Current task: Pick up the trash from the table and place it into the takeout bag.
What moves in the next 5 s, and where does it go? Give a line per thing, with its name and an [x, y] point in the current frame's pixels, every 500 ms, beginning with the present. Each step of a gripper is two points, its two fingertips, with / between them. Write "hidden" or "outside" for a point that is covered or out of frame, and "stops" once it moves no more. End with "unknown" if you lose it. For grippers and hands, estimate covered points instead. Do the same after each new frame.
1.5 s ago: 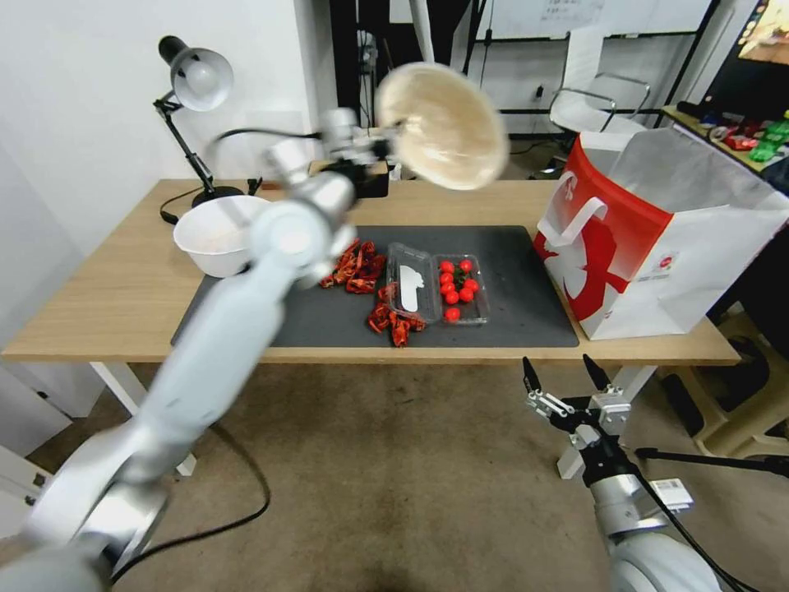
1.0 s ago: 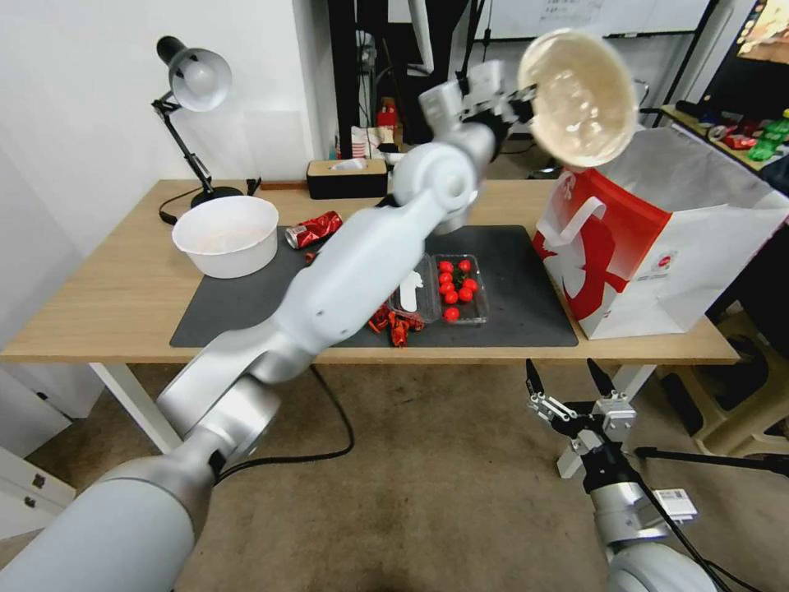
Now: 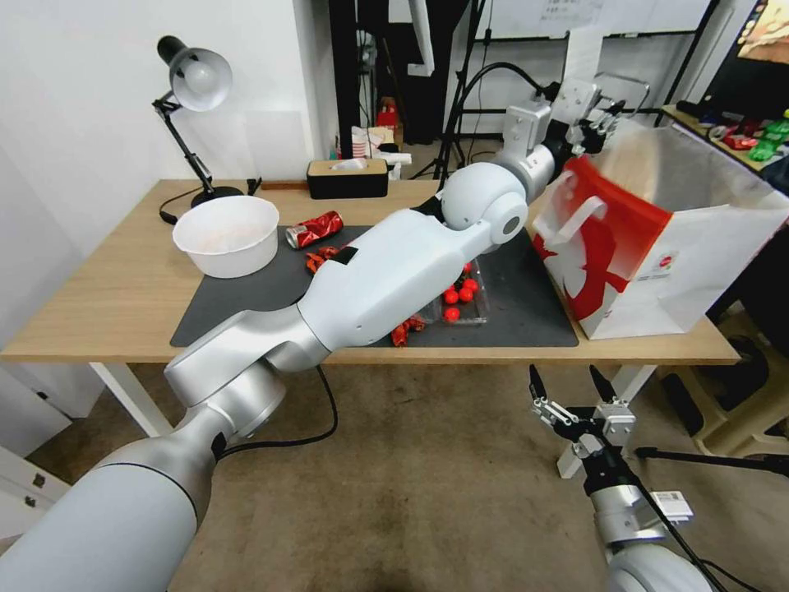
robot's left gripper: [601, 96]/[623, 101] [517, 123]/[569, 132] [407, 198]/[458, 214] [316, 284]/[367, 296] [252, 359]/[308, 365] [245, 369]/[302, 369] [245, 370]/[301, 370] [239, 294]/[294, 297] [237, 179]/[285, 190] [308, 175]/[346, 196] [305, 189]/[340, 211]
robot's right gripper: [591, 365]/[534, 365] [589, 364]/[532, 364] [577, 364]/[520, 365] [576, 364]/[519, 366] [578, 361]/[520, 364] [577, 359]/[519, 363] [571, 360]/[513, 364] [569, 359]/[512, 362] [574, 361]/[516, 363] [577, 363]/[519, 365] [579, 365]/[521, 366]

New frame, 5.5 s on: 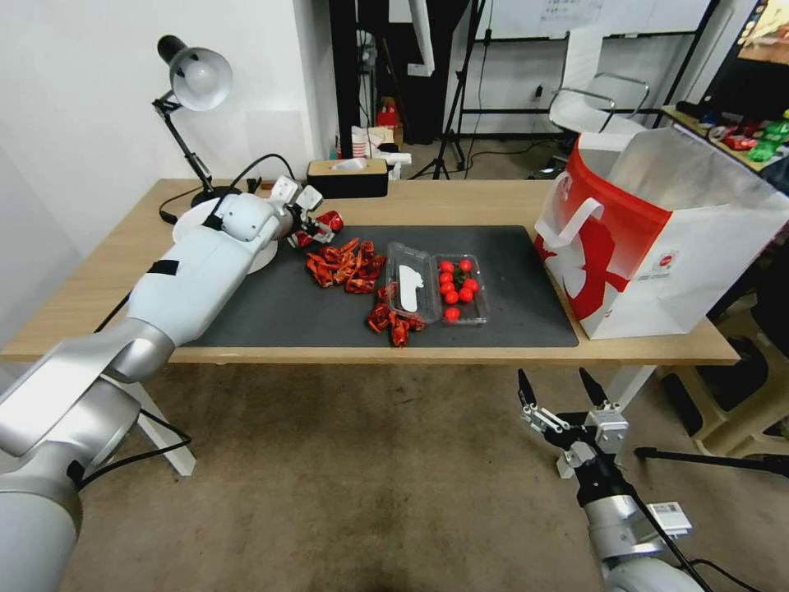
crushed red soda can: [314, 229] [314, 229] [315, 229] [317, 225] [346, 210] [480, 165] [613, 121] [674, 136] [687, 191] hidden hidden
white plastic bowl: [227, 236] [227, 236] [226, 229] [229, 213] [218, 223] stops
robot's left gripper: [303, 206]/[336, 229] [297, 213]/[330, 235] [300, 216]/[329, 237] [310, 222]/[322, 231] [318, 210]/[324, 214] [429, 138]/[437, 142] [608, 112]/[617, 119] [681, 145]/[690, 154] [655, 169]/[673, 186] [598, 146]/[642, 178] [451, 130]/[499, 156]

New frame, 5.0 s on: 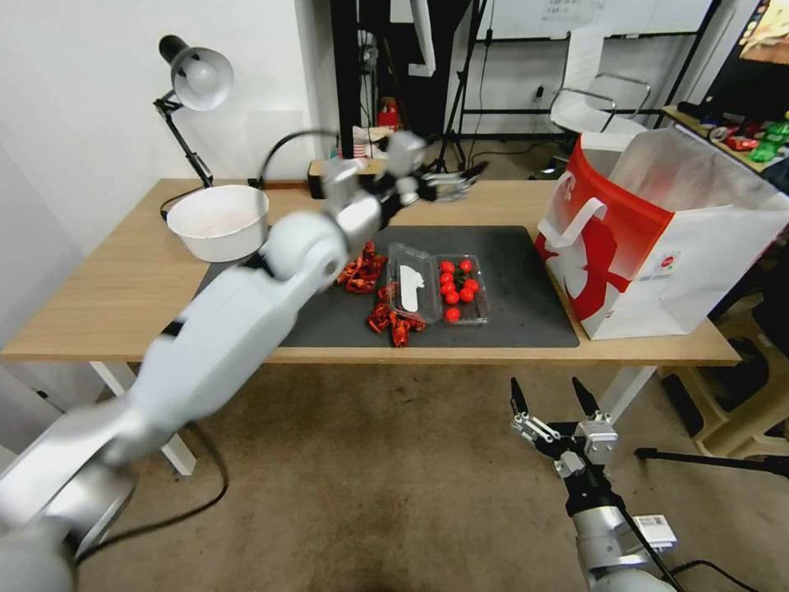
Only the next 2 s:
robot's left gripper: [451, 130]/[499, 156] [338, 213]/[392, 235] [256, 335]/[314, 345] [243, 355]/[299, 358] [242, 359]/[297, 361]
robot's right gripper: [575, 378]/[517, 379] [562, 378]/[503, 381] [559, 377]/[500, 380] [551, 365]/[493, 373] [546, 368]/[490, 376]

